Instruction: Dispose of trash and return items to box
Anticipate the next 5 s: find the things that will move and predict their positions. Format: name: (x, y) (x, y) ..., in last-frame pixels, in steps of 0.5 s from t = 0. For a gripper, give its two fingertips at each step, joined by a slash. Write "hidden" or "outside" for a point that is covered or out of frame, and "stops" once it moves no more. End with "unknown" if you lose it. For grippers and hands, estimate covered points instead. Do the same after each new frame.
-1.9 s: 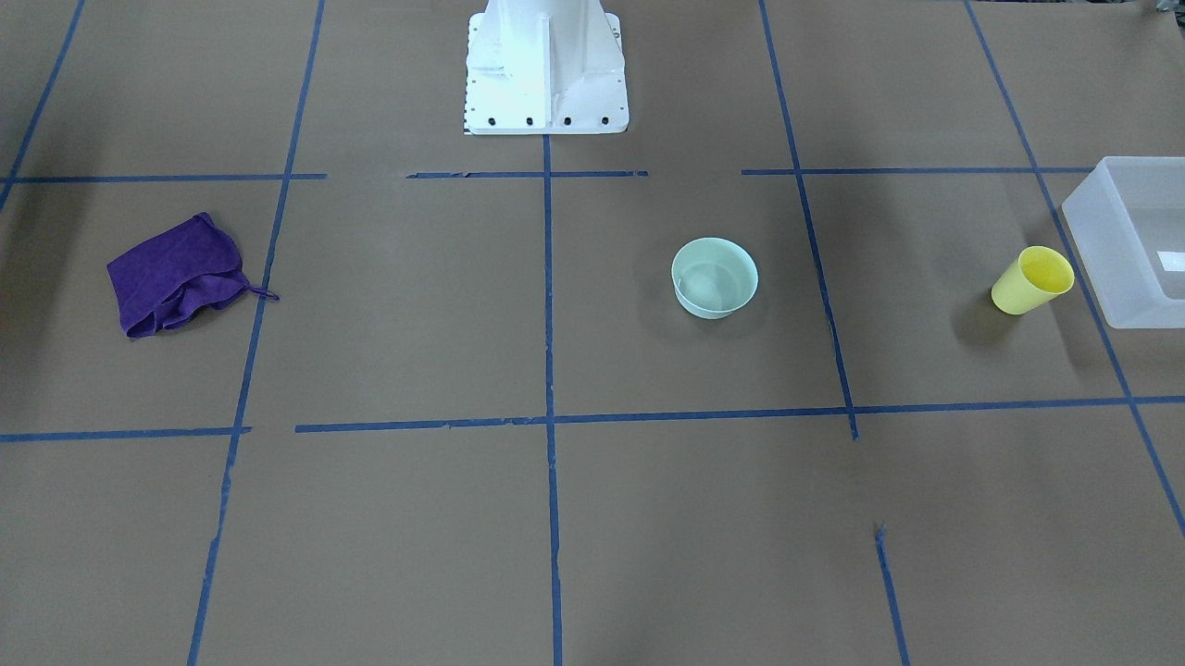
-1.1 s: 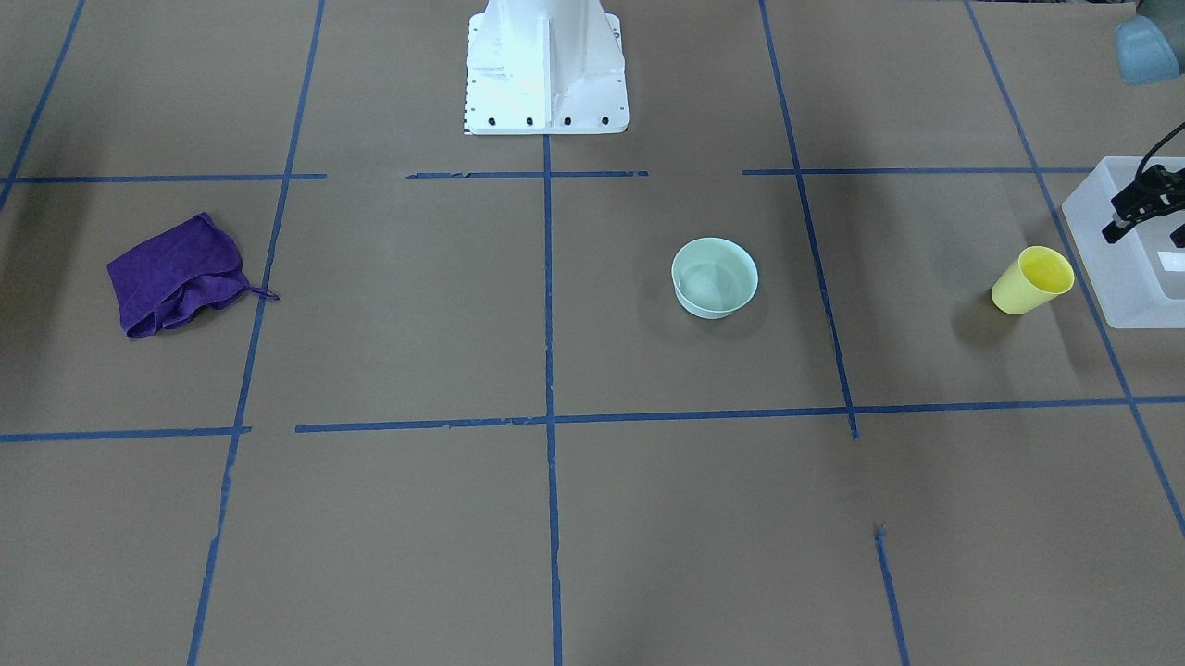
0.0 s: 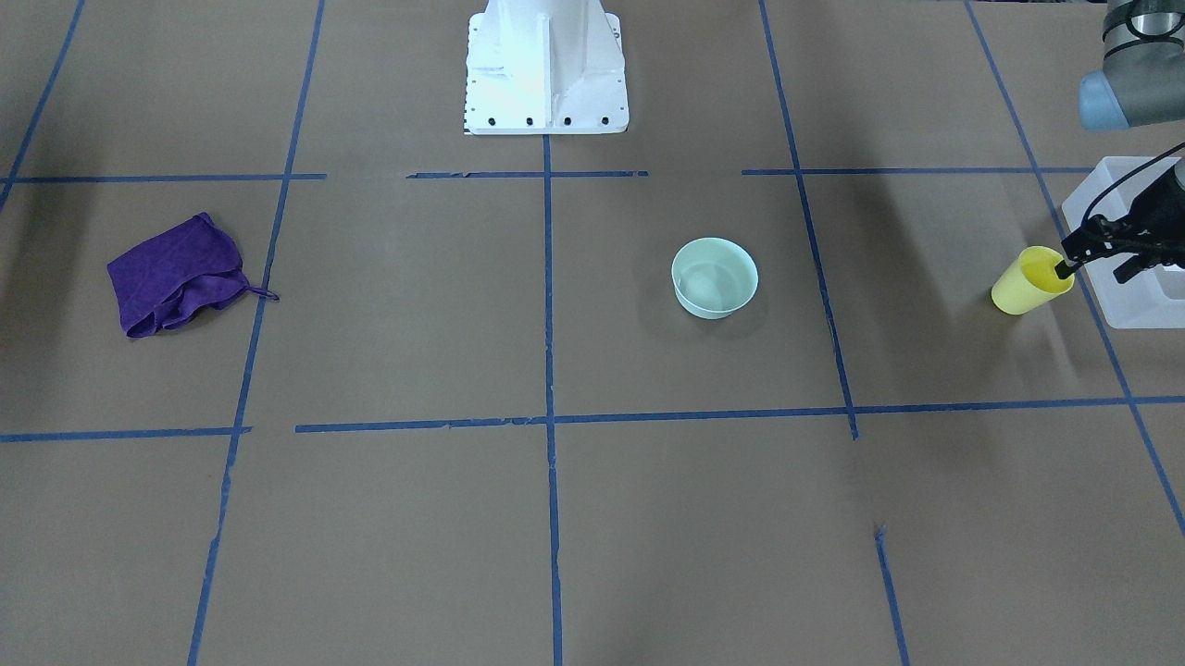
yellow cup: (1031, 281) (1031, 281) (1028, 278) (1029, 261) (1043, 248) (1112, 251) hidden hidden hidden hidden hidden
robot's left gripper: (1115, 280)/(1060, 275) (1088, 283)/(1041, 278) (1055, 284)/(1050, 283) (1038, 264)/(1036, 264) (1078, 253)/(1076, 252) (1160, 257)/(1157, 257) outside outside outside outside outside
robot's right gripper: outside outside outside outside outside (22, 282)/outside (152, 297)/(83, 299) (195, 292)/(128, 295) (201, 289)/(135, 291) (203, 285)/(138, 286) (180, 287)/(156, 287)

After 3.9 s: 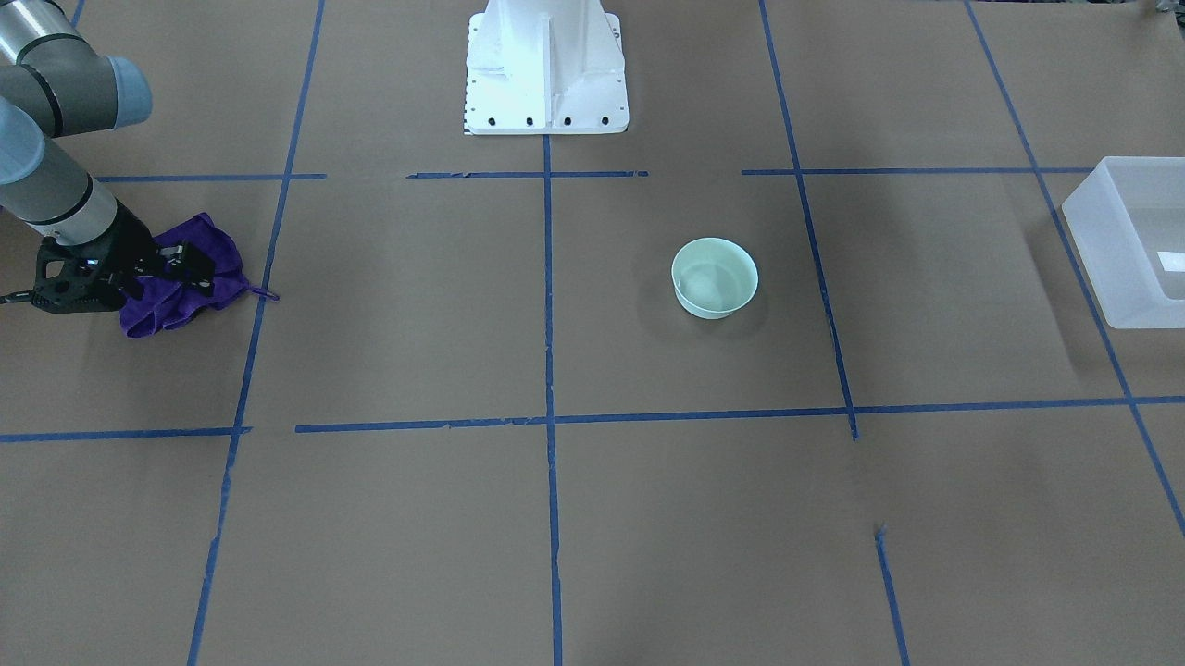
yellow cup: hidden hidden hidden hidden hidden hidden (1170, 228) (1161, 231) (1153, 236) stops
purple cloth: (176, 276) (177, 276) (177, 277) (165, 272) (119, 251) (43, 239) hidden hidden hidden hidden hidden
robot's left gripper: outside outside outside outside outside outside outside outside (1177, 245)/(1170, 243) outside/(1161, 230) outside
robot's right gripper: (201, 289)/(134, 291) (204, 285)/(138, 287) (184, 286)/(151, 286) (149, 283)/(144, 283) (93, 251)/(88, 250) outside outside outside outside outside outside

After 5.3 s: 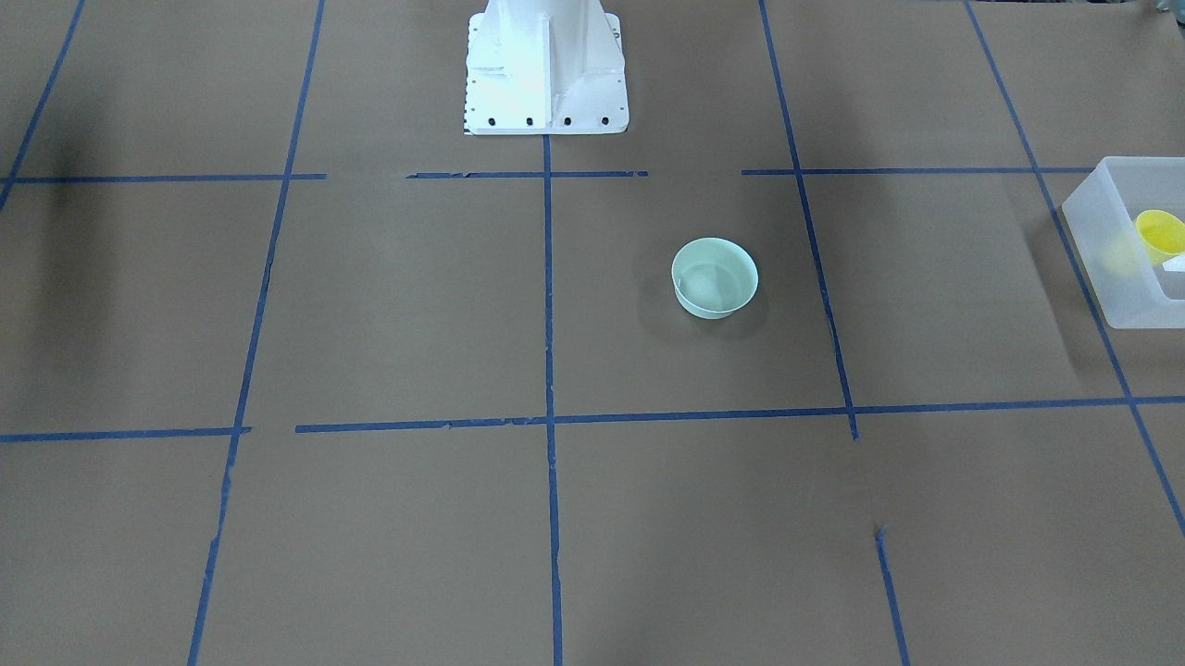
pale green bowl: (715, 278) (715, 278) (715, 278) (715, 278) (715, 278) (715, 278) (715, 276) (717, 270) (719, 264) (803, 265) (949, 271)
robot's left gripper: outside (1160, 231)/(1085, 219) (1000, 233)/(940, 219) (925, 233)/(869, 221) (863, 239)/(808, 231) (789, 254)/(734, 254) (775, 265)/(723, 268) (755, 272)/(723, 275) (742, 268)/(741, 268) (825, 264)/(823, 264) (987, 272)/(985, 272)

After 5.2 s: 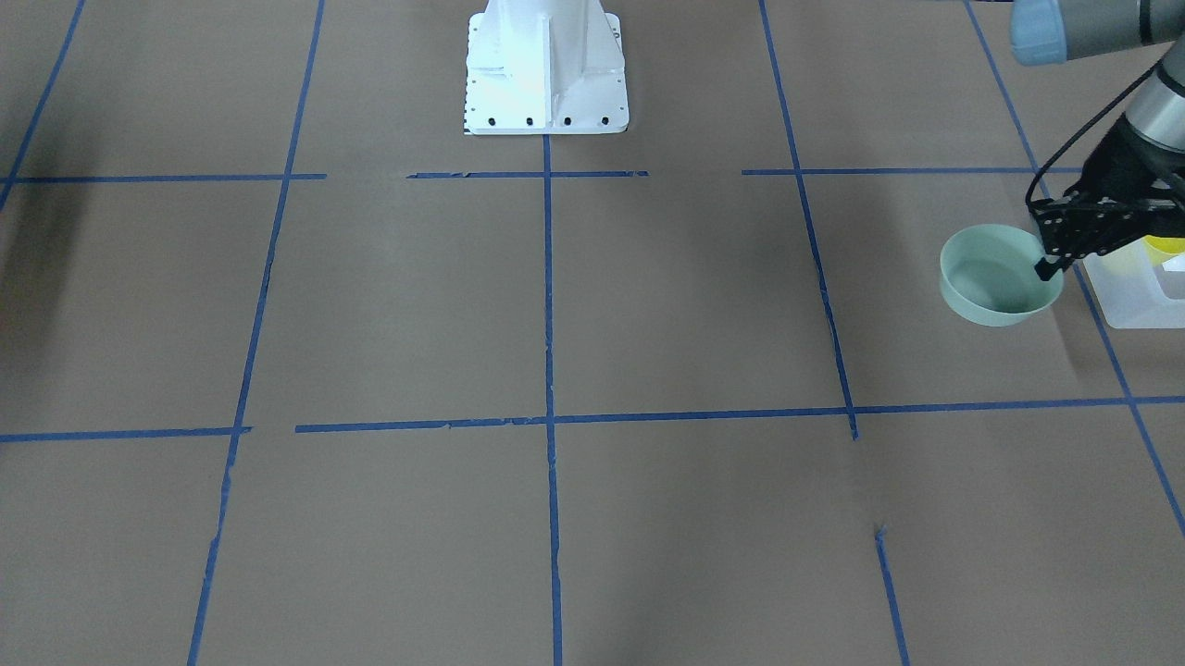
robot's left gripper: (1043, 276)/(1041, 276) outside outside outside outside outside outside outside outside outside outside

